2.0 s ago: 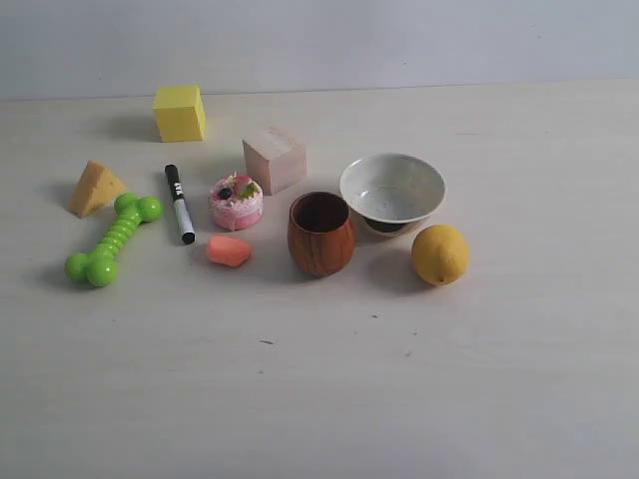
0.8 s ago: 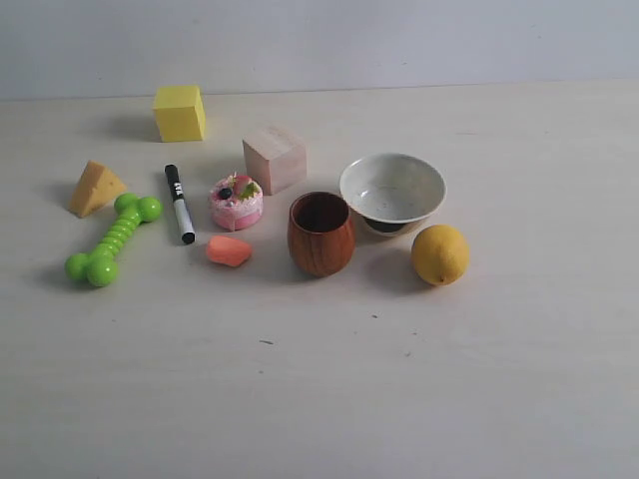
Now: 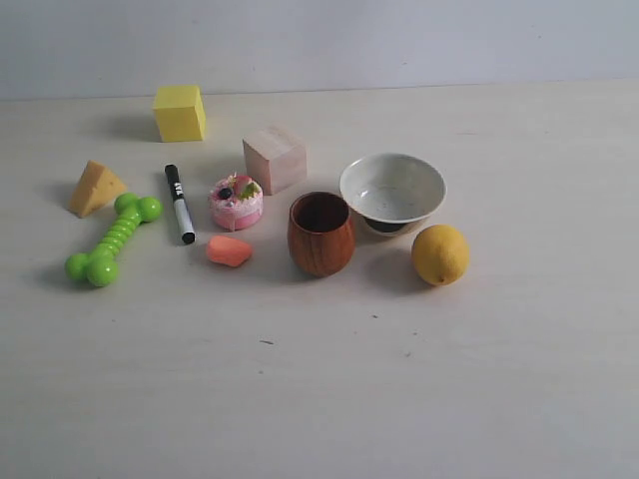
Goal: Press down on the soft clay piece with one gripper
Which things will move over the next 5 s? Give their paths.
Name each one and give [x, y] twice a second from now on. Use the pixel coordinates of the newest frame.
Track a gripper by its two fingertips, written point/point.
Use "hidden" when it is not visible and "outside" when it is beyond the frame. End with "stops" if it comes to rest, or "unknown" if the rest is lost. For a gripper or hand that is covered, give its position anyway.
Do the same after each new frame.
robot's right gripper: outside outside outside outside [514, 12]/[514, 11] [458, 2]/[458, 1] [368, 35]/[368, 35] [281, 131]/[282, 131] [243, 168]/[244, 168] [233, 216]/[234, 216] [227, 231]/[227, 231]

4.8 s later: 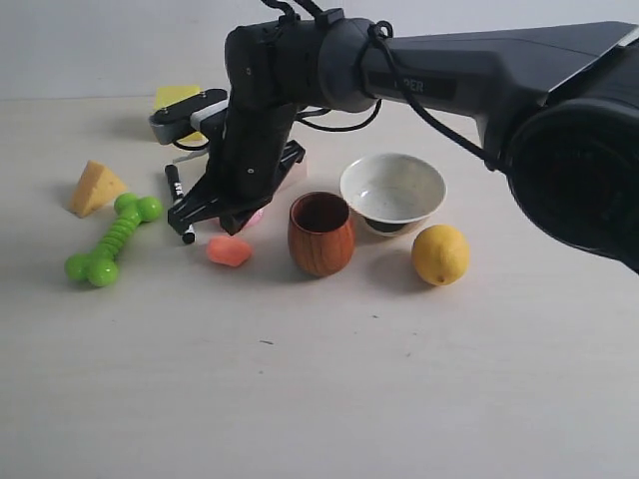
robot's right gripper: [230, 224]/[231, 224] [230, 243]/[230, 242] [229, 243]/[230, 243] [229, 245]/[230, 245] [230, 248]/[230, 248] [231, 254]/[231, 254] [232, 257]/[232, 257] [232, 258]/[233, 258] [232, 258]/[233, 258] [231, 256]/[232, 256] [231, 253]/[231, 253]

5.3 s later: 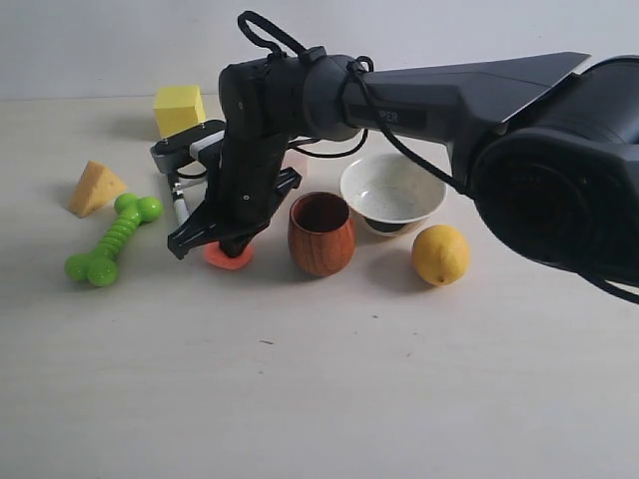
robot's right gripper: [230, 249]/[230, 249] [232, 247]/[232, 247] [227, 239]/[227, 239] [202, 173]/[203, 173] [193, 95]/[193, 95] [247, 69]/[248, 69] outside outside outside outside outside

